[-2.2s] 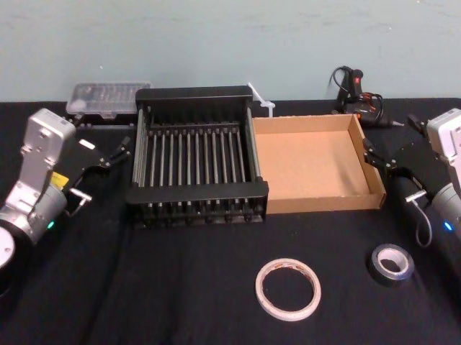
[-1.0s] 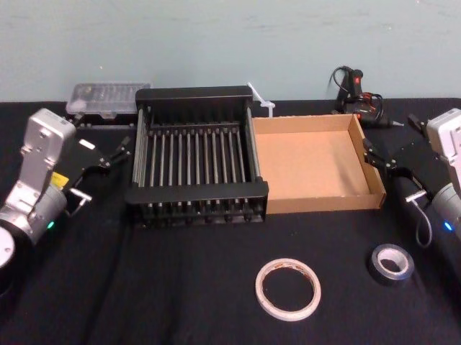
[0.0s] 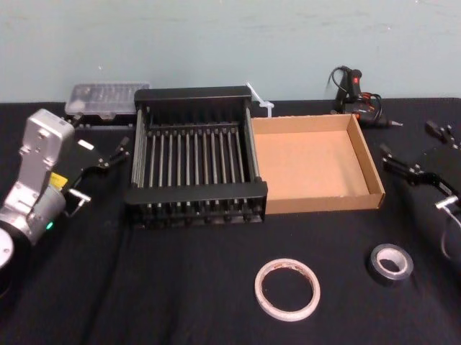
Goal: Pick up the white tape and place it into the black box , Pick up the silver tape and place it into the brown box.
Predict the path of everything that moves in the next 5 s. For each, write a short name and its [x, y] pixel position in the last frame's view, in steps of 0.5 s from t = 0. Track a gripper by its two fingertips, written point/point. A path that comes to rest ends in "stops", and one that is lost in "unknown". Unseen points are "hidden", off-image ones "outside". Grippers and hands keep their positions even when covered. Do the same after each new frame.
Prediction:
silver tape roll: [390, 265] [390, 265] [390, 265] [390, 265] [390, 265] [390, 265] [390, 265] [390, 265] [395, 263] [398, 262] [397, 250]
robot's right gripper: [386, 148]/[430, 128] [407, 177]/[450, 157] [405, 216]/[445, 194] [399, 243]/[436, 221] [395, 253]/[431, 232] [393, 257]/[428, 237] [391, 258]/[426, 238] [393, 256]/[424, 239] [402, 251]/[416, 244] [408, 249]/[413, 246] [407, 242]/[413, 239]

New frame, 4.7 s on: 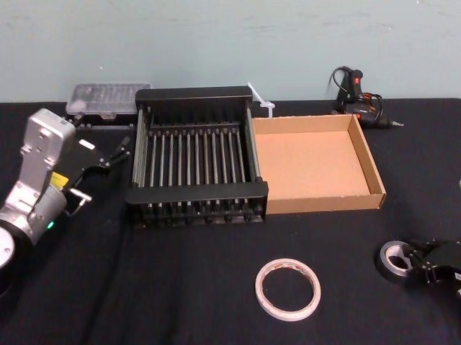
silver tape roll: [398, 262] [395, 242] [383, 199] [364, 173] [356, 167] [351, 171] [350, 175] stops
robot's right gripper: [408, 249]/[413, 246] [405, 232]/[411, 229] [392, 185]/[398, 183] [375, 159]/[380, 157] [365, 154]/[370, 152] [361, 155]/[374, 149] [352, 159]/[382, 146] [345, 165]/[381, 148] [330, 200]/[363, 177] [310, 250]/[338, 219] [302, 273]/[328, 241]

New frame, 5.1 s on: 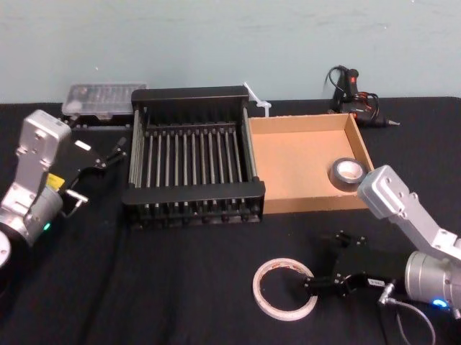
white tape roll: [287, 290] [287, 290] [287, 290] [287, 290] [287, 290] [287, 290] [289, 291] [299, 294] [308, 273] [317, 252] [321, 229]
robot's right gripper: [301, 276]/[327, 243] [299, 284]/[324, 252] [297, 288]/[322, 255] [296, 288]/[321, 255] [296, 288]/[321, 256] [298, 285]/[319, 258] [304, 277]/[313, 265] [309, 273]/[312, 269] [309, 273]/[312, 269] [320, 254]/[323, 250] [344, 207]/[347, 204]

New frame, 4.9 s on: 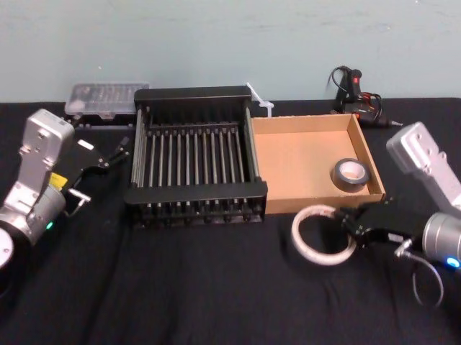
white tape roll: [324, 235] [307, 205] [289, 175] [267, 155] [242, 153] [225, 150] [222, 152] [222, 168] [222, 174] stops
robot's right gripper: [341, 214]/[344, 211] [344, 174]/[348, 172] [319, 148]/[323, 146] [287, 137]/[290, 135] [257, 134]/[260, 131] [242, 130]/[246, 127] [243, 130]/[246, 127] [235, 135]/[251, 122] [228, 141]/[258, 117] [246, 126]/[280, 102] [296, 118]/[335, 96]

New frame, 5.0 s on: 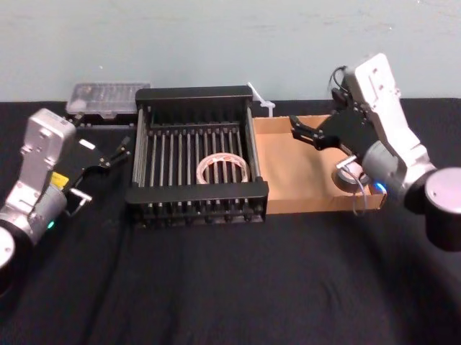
robot's right gripper: [296, 118]/[335, 96] [314, 147]/[355, 126] [317, 150]/[357, 131] [316, 150]/[357, 130] [316, 151]/[357, 131] [316, 151]/[357, 131] [316, 151]/[357, 131] [316, 151]/[357, 131] [341, 146]/[382, 125] [368, 140]/[410, 120] [368, 140]/[410, 120]

